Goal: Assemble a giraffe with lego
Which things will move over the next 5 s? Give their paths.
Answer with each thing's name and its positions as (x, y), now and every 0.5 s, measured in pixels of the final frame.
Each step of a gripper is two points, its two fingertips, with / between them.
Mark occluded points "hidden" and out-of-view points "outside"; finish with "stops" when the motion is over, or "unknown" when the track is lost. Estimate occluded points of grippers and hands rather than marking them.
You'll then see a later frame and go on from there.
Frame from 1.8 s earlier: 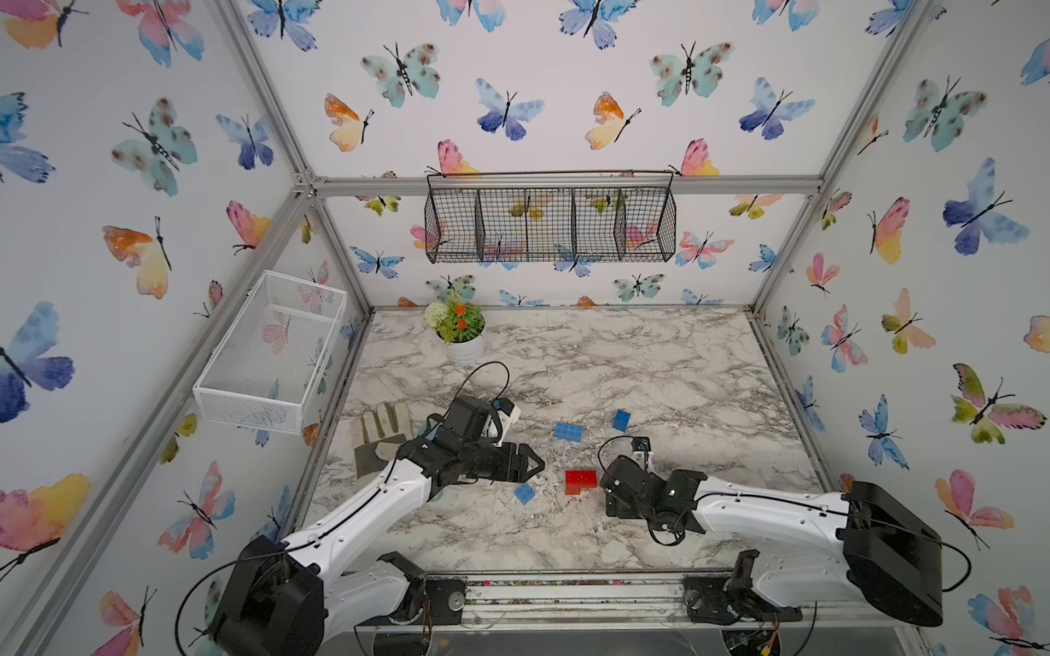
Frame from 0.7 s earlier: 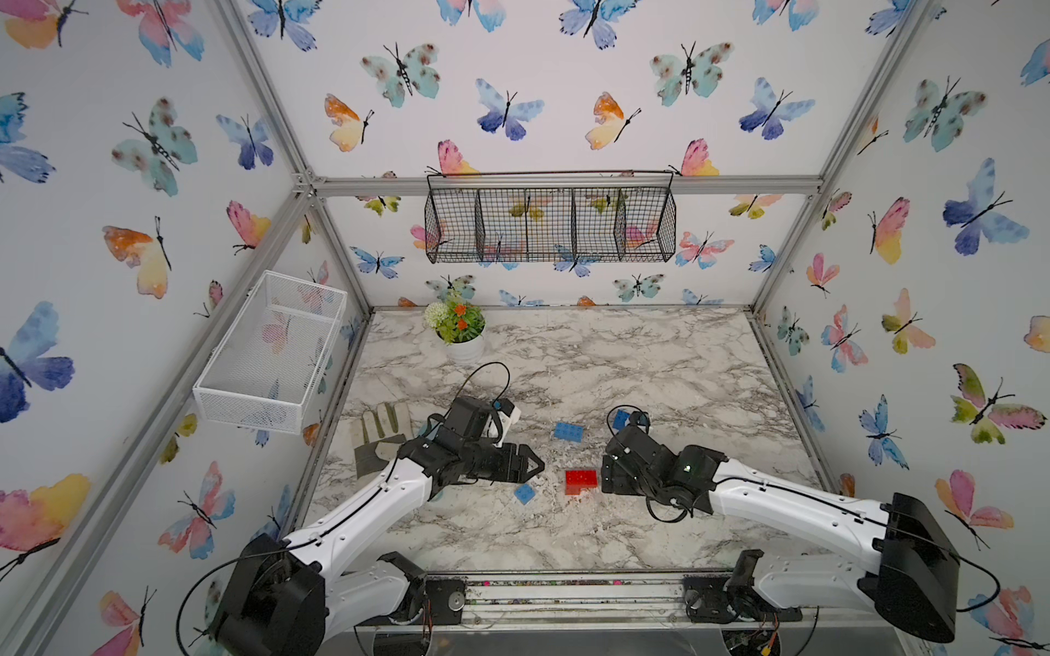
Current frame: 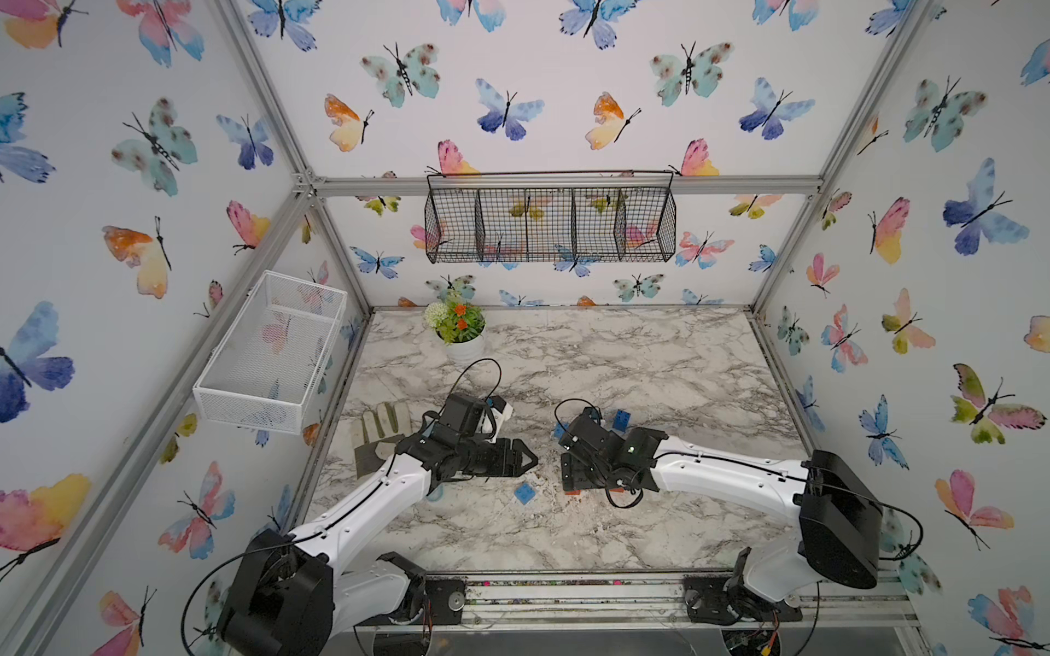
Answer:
robot's right gripper: (565, 472)/(602, 470) (561, 475)/(598, 472) (561, 477)/(596, 473) (562, 476)/(594, 472) (563, 476)/(594, 472) (562, 478)/(595, 474) (565, 477)/(594, 473) (578, 473)/(607, 471) (590, 468)/(619, 469) stops

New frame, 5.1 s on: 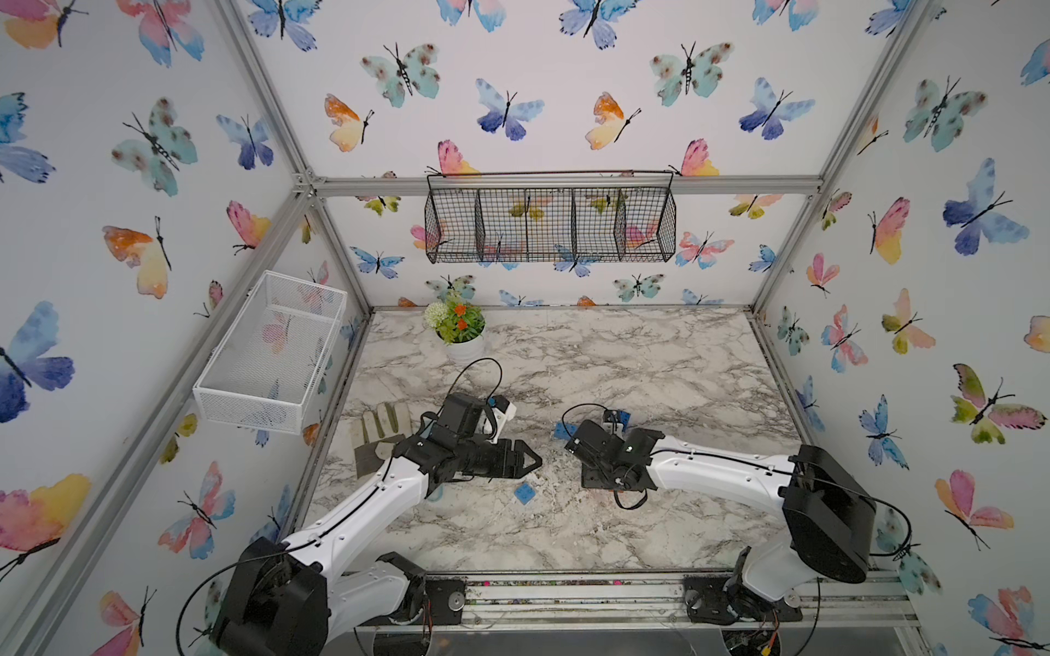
robot's right gripper: (589, 471)/(618, 473) (588, 471)/(617, 473) (584, 470)/(612, 471) (582, 471)/(614, 469) (579, 456)/(614, 454) (602, 419)/(638, 421) (604, 404)/(635, 408) (604, 409)/(632, 414) stops

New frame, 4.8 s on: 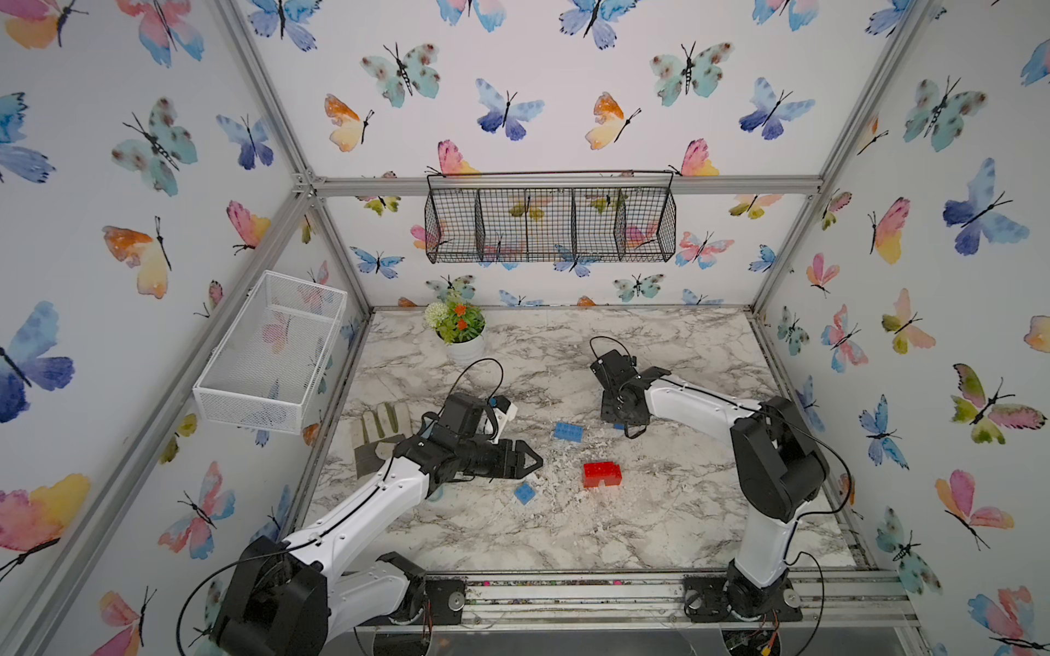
small dark blue lego brick: (619, 420) (607, 432) (598, 448) (596, 464) hidden hidden hidden hidden hidden hidden hidden
robot's right gripper: (614, 413)/(627, 414) (598, 414)/(613, 414) (587, 437)/(602, 436) (585, 460)/(599, 458) stops

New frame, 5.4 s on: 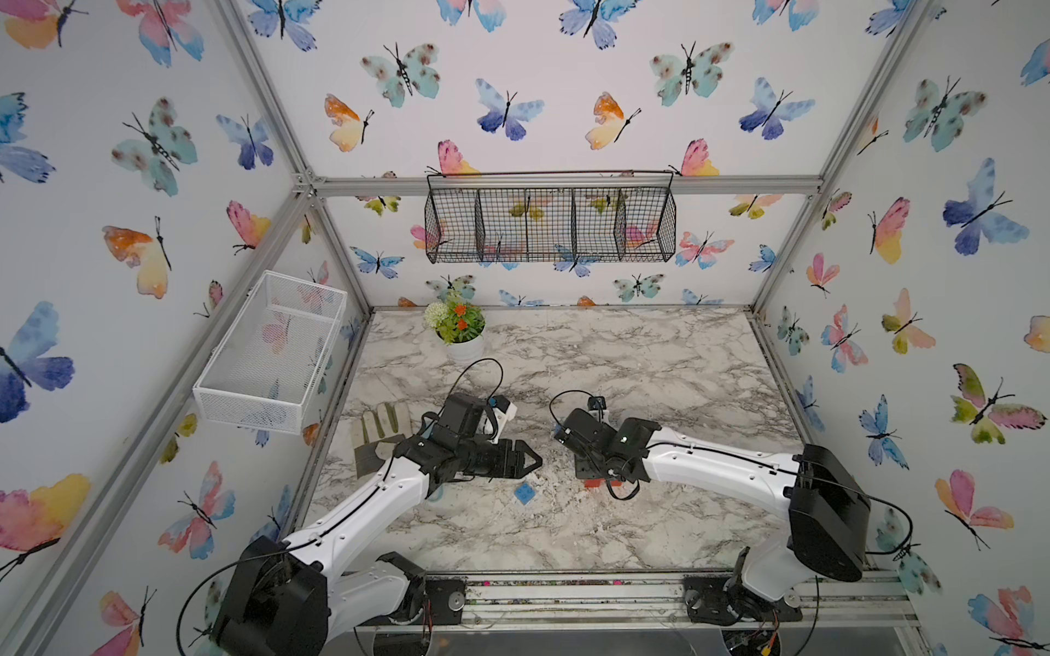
robot's right gripper: (586, 462)/(600, 461) (586, 462)/(600, 461) (574, 452)/(601, 451) (555, 429)/(594, 428) (552, 426)/(589, 428) stops

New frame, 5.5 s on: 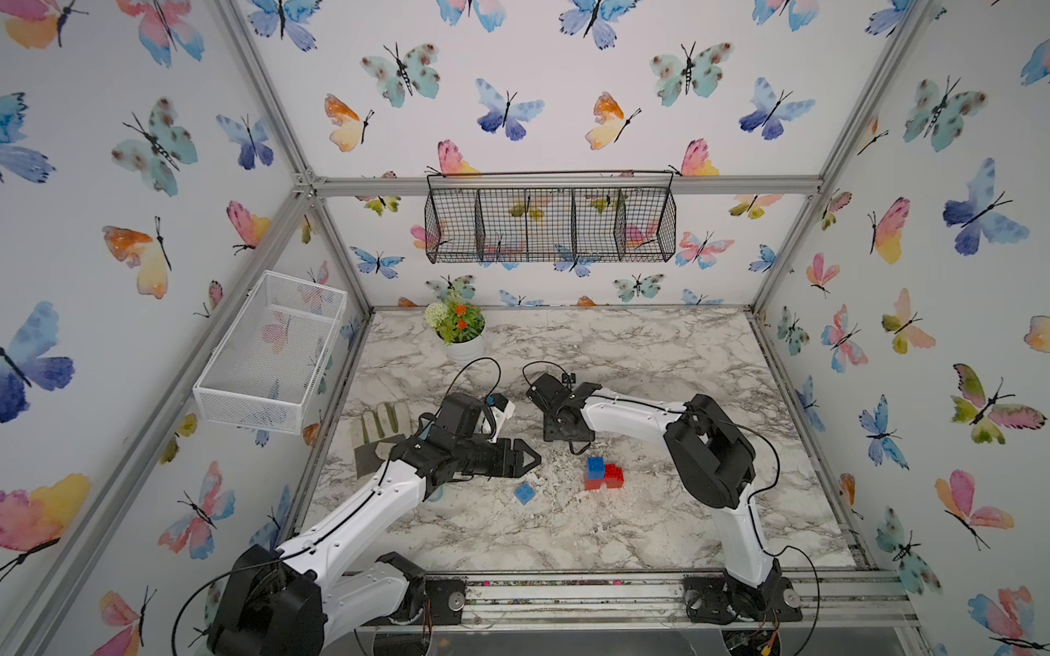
robot's right gripper: (553, 429)/(580, 430) (550, 420)/(577, 420) (554, 410)/(583, 410) (562, 440)/(593, 438) (575, 458)/(606, 456) stops

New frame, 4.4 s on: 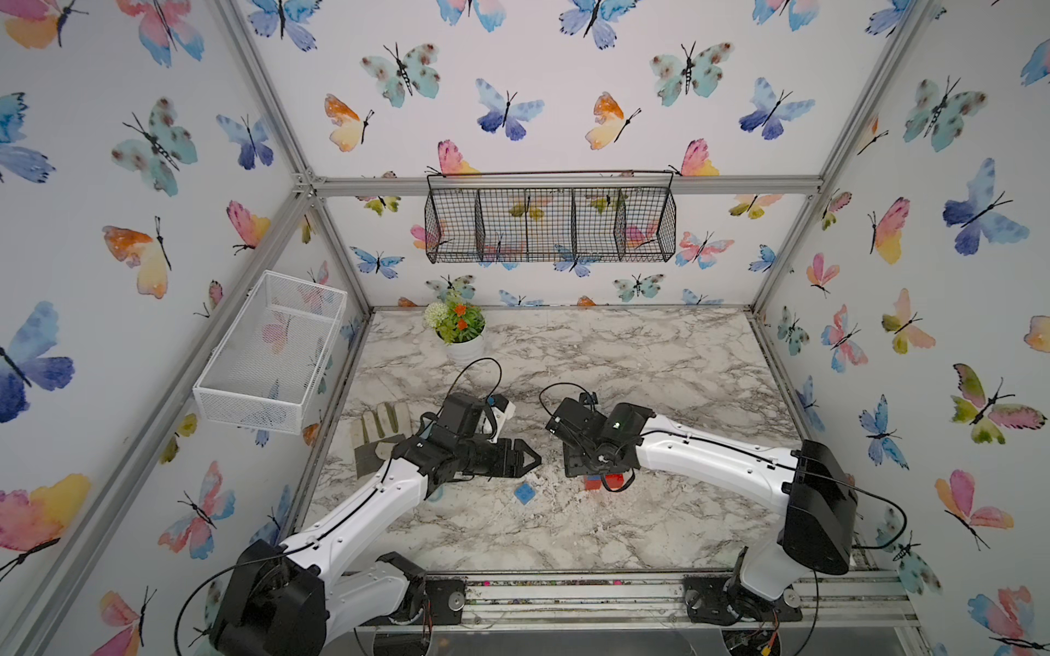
robot's left gripper: (516, 461)/(540, 461) (516, 461)/(540, 461) (516, 461)/(540, 461) (516, 461)/(540, 461) (516, 461)/(540, 461) (516, 461)/(540, 461) (516, 461)/(540, 461) (516, 461)/(540, 461) (514, 460)/(538, 460) (505, 461)/(530, 459) (484, 449)/(508, 441)
robot's right gripper: (570, 463)/(601, 460) (572, 463)/(602, 461) (572, 465)/(603, 463) (572, 467)/(602, 465) (572, 470)/(602, 465) (573, 473)/(602, 468) (571, 470)/(601, 466) (568, 469)/(602, 463) (562, 462)/(599, 454) (534, 472)/(567, 454) (514, 490)/(540, 469)

